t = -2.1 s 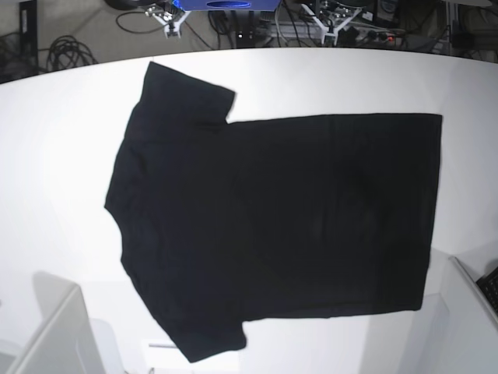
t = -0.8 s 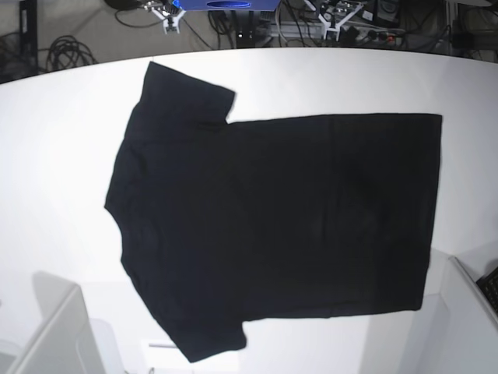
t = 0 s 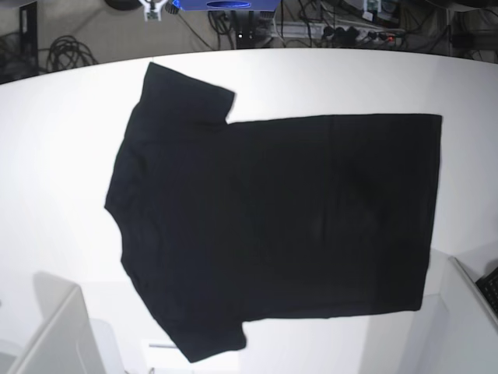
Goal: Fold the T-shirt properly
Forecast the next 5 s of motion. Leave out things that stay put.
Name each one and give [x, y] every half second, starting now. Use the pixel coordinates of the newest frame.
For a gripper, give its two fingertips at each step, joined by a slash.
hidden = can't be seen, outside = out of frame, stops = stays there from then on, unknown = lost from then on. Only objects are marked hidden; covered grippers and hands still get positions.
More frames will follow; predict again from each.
black T-shirt: [266, 213] [266, 213] [266, 213] [266, 213] [266, 213] [266, 213] [266, 213] [266, 213] [262, 210] [252, 199] [247, 191]
robot's left gripper: outside [383, 23]/[383, 23] [402, 62]/[402, 62] [446, 76]/[436, 80] [463, 83]/[442, 94] [473, 91]/[455, 104] [452, 107]/[437, 121] [440, 131]/[425, 143] [409, 138]/[409, 139] [408, 111]/[407, 111] [405, 101]/[404, 101]
robot's right gripper: outside [109, 29]/[109, 29] [99, 94]/[99, 94] [144, 112]/[120, 106] [144, 119]/[123, 112] [160, 115]/[140, 109] [151, 107]/[151, 107] [151, 107]/[151, 107] [135, 106]/[134, 106] [120, 90]/[119, 89] [117, 100]/[117, 99]

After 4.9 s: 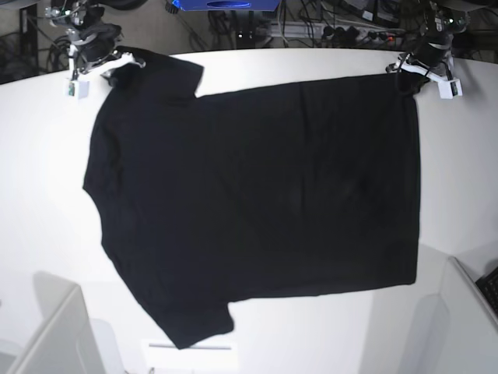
black T-shirt: [247, 190] [248, 195] [251, 202] [250, 218] [250, 226] [249, 233] stops
robot's left gripper: [406, 96]/[405, 96] [409, 122]/[408, 122] [409, 144]/[408, 144] [417, 166]/[416, 166] [421, 173]/[420, 173] [424, 188]/[424, 189] [427, 190]/[426, 191] [422, 197]/[421, 198] [427, 209]/[411, 225] [452, 204]/[434, 222] [447, 153]/[430, 170]
robot's right gripper: [119, 92]/[118, 92] [114, 128]/[113, 128] [115, 165]/[115, 164] [117, 191]/[116, 191] [121, 213]/[120, 213] [120, 226]/[120, 226] [120, 235]/[119, 234] [123, 230]/[122, 229] [122, 245]/[109, 235] [87, 223]/[76, 209] [81, 177]/[75, 157]

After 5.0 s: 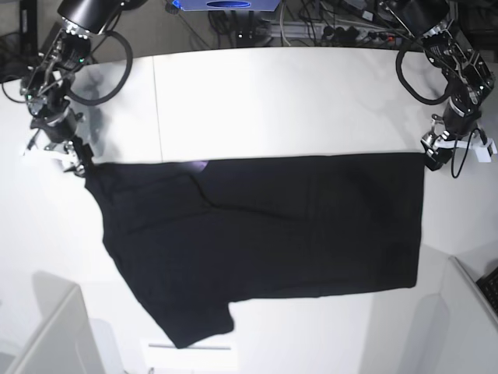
black T-shirt: [249, 235] [249, 235] [249, 235] [248, 230] [245, 208] [242, 186] [244, 171] [245, 163] [244, 156] stops
robot's left gripper: [447, 153]/[430, 170] [429, 169]/[413, 186] [422, 172]/[415, 181] [417, 172]/[416, 173] [419, 150]/[418, 151] [418, 127]/[417, 127] [422, 113]/[421, 114] [423, 106]/[422, 107] [423, 103]/[422, 103] [433, 93]/[412, 102] [484, 124]/[461, 139]
robot's right gripper: [81, 177]/[75, 157] [94, 186]/[89, 167] [103, 191]/[97, 173] [98, 175]/[98, 173] [89, 151]/[89, 150] [73, 123]/[72, 121] [76, 108]/[75, 107] [80, 99]/[80, 98] [81, 91]/[81, 89] [64, 100]/[58, 85] [58, 143]/[51, 127]

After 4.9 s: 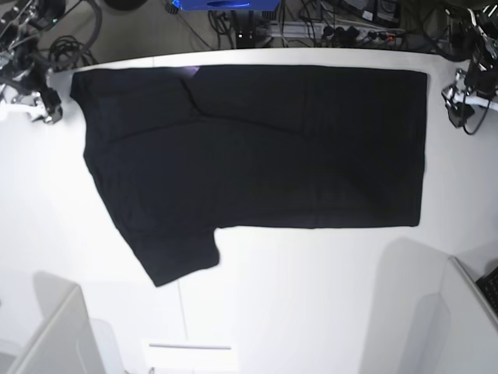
robot's left gripper: [478, 112]/[455, 128] [470, 181]/[442, 190] [473, 190]/[443, 198] [474, 183]/[445, 192] [466, 184]/[440, 195] [443, 217]/[417, 227] [430, 224]/[404, 234] [414, 224]/[410, 225] [406, 221]/[405, 221] [412, 224]/[411, 224] [423, 224]/[422, 224]
robot's right gripper: [51, 128]/[46, 112] [91, 194]/[81, 181] [115, 253]/[95, 238] [137, 257]/[115, 249] [139, 251]/[129, 248] [136, 248]/[135, 248] [136, 247]/[136, 247] [136, 246]/[136, 245] [133, 246]/[132, 246] [137, 241]/[136, 241] [135, 248]/[135, 248]

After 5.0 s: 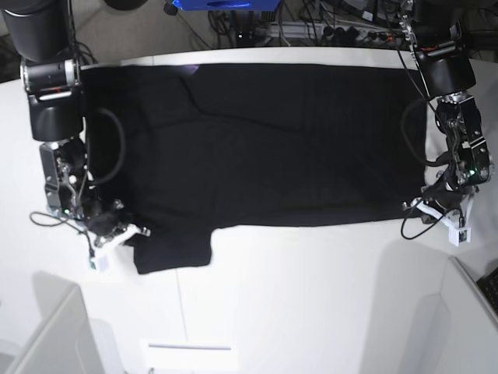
black T-shirt: [244, 153] [244, 153] [244, 151] [241, 146] [240, 140] [240, 133] [241, 127] [243, 121] [245, 116] stops
robot's left gripper: [423, 224]/[422, 224] [424, 225]/[423, 225] [415, 211]/[414, 211] [431, 197]/[429, 197] [430, 188]/[429, 188] [427, 180]/[426, 180] [430, 180]/[429, 180] [433, 179]/[432, 179] [432, 168]/[431, 168] [430, 154]/[429, 154] [429, 144]/[428, 144]
robot's right gripper: [135, 248]/[135, 248] [128, 246]/[128, 246] [127, 238]/[127, 238] [127, 235]/[126, 235] [109, 226]/[109, 225] [92, 216]/[92, 216] [82, 197]/[81, 197] [83, 174]/[83, 173] [82, 158]/[82, 158] [87, 137]/[87, 137] [94, 125]/[94, 125]

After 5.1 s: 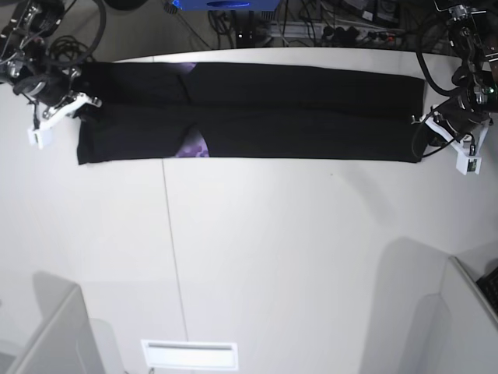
black T-shirt: [246, 113] [246, 112] [246, 113] [246, 113] [246, 122] [251, 142] [256, 156] [256, 156] [256, 156] [258, 156] [263, 157]
robot's left gripper: [429, 144]/[428, 144] [429, 140]/[425, 139] [439, 142]/[407, 142] [400, 124]/[400, 124] [393, 129]/[393, 129] [404, 155]/[404, 155] [447, 184]/[446, 184] [466, 158]/[452, 166] [445, 144]/[422, 162] [419, 159]/[402, 169] [416, 164]/[414, 165]
robot's right gripper: [95, 123]/[94, 123] [94, 117]/[92, 115] [91, 134]/[79, 128] [92, 127]/[91, 127] [92, 137]/[92, 137] [105, 171]/[105, 171] [101, 202]/[101, 202] [101, 179]/[101, 179] [107, 178]/[107, 177] stops

